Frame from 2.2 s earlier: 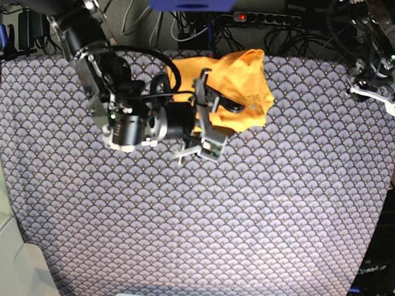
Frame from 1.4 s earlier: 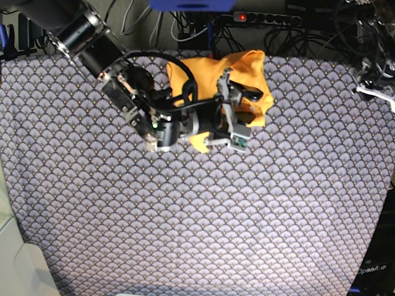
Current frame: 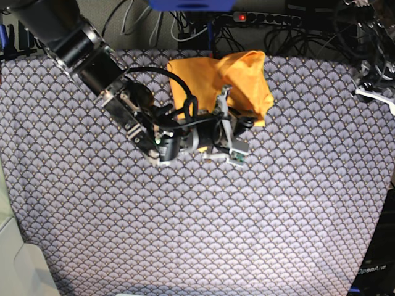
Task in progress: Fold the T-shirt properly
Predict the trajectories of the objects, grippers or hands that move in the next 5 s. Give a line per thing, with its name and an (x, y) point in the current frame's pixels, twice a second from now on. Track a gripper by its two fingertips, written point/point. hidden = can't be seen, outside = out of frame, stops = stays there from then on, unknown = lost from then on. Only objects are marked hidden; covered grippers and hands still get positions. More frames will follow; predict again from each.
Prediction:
yellow T-shirt: (220, 97) (221, 99) (222, 101) (223, 102) (223, 102) (223, 102) (222, 103) (219, 105) (216, 106) stops
robot's left gripper: (372, 93)/(359, 100) (372, 93)/(359, 100) (372, 93)/(359, 100) (371, 93)/(358, 100) (371, 93)/(358, 100) (312, 115)/(312, 115) (277, 100)/(277, 100) (242, 131)/(242, 131) (240, 175)/(240, 175) (287, 109)/(287, 109) (254, 86)/(254, 86)
robot's right gripper: (253, 117)/(252, 119) (268, 119)/(268, 120) (260, 125)/(260, 126) (261, 115)/(253, 135) (210, 175)/(195, 193) (146, 130)/(146, 130) (150, 102)/(150, 103) (186, 72)/(185, 73) (184, 65)/(183, 66) (147, 98)/(147, 99) (157, 119)/(157, 120)

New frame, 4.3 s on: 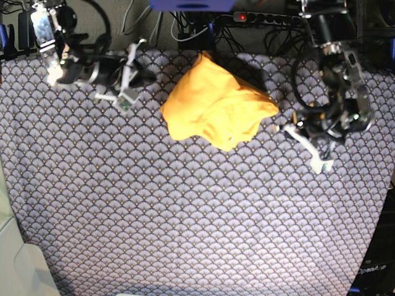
yellow T-shirt: (216, 106) (216, 107) (216, 108) (214, 112) (208, 118) (205, 121) stops
robot's left gripper: (284, 134)/(284, 134) (269, 88)/(269, 88) (252, 98)/(252, 98) (230, 125)/(230, 125) (221, 162)/(221, 163) (313, 140)/(313, 140) (350, 94)/(350, 94) (365, 78)/(365, 78) (364, 78)/(364, 78) (364, 79)/(364, 79) (364, 76)/(364, 76)
robot's right gripper: (156, 78)/(155, 79) (152, 125)/(151, 125) (175, 117)/(175, 118) (179, 98)/(179, 99) (171, 85)/(170, 86) (156, 111)/(156, 111) (222, 107)/(221, 108) (248, 91)/(248, 92) (238, 101)/(237, 102) (234, 107)/(234, 108) (230, 144)/(230, 144)

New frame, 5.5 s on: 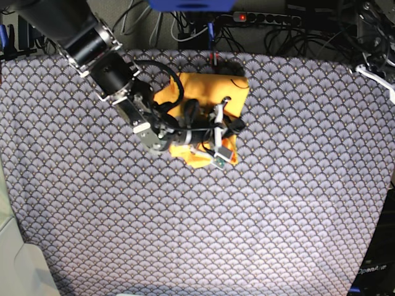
robot's left gripper: (368, 75)/(367, 75) (370, 74)/(370, 74) (370, 74)/(370, 74) (370, 74)/(370, 74) (370, 74)/(370, 74) (350, 109)/(350, 110) (276, 129)/(275, 129) (240, 131)/(240, 131) stops
robot's right gripper: (242, 125)/(242, 125) (252, 133)/(252, 134) (231, 165)/(230, 165) (225, 160)/(225, 161) (222, 159)/(222, 160) (125, 134)/(124, 135) (133, 100)/(132, 100) (150, 95)/(150, 96) (168, 98)/(167, 98) (159, 102)/(158, 102) (165, 101)/(165, 101)

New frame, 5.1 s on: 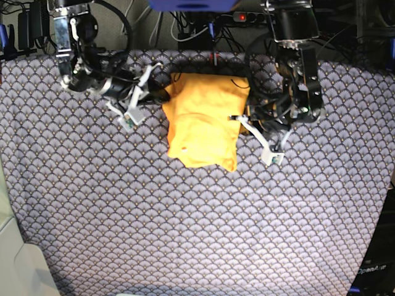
yellow T-shirt: (206, 118) (212, 116) (214, 111) stops
robot's left gripper: (240, 131)/(240, 131) (240, 129)/(240, 129) (241, 103)/(241, 103) (241, 102)/(241, 102) (241, 102)/(241, 102) (242, 102)/(242, 102) (286, 110)/(285, 110) (308, 93)/(308, 93) (315, 59)/(315, 59) (304, 25)/(304, 25) outside
robot's right gripper: (168, 99)/(168, 99) (191, 88)/(190, 88) (189, 88)/(188, 89) (190, 85)/(189, 86) (191, 80)/(191, 81) (152, 95)/(152, 96) (94, 107)/(93, 107) (53, 86)/(52, 86) (34, 63)/(33, 64) (23, 22)/(22, 22) (39, 5)/(38, 5)

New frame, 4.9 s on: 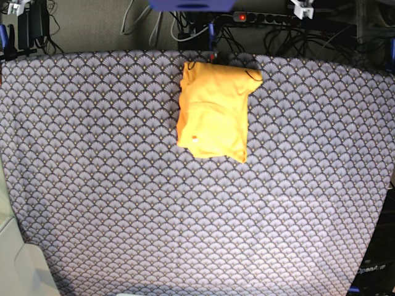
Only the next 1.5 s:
robot's left gripper: outside outside (269, 20)/(269, 20) outside
robot's right gripper: (37, 4)/(37, 4) (62, 2)/(61, 2) outside outside

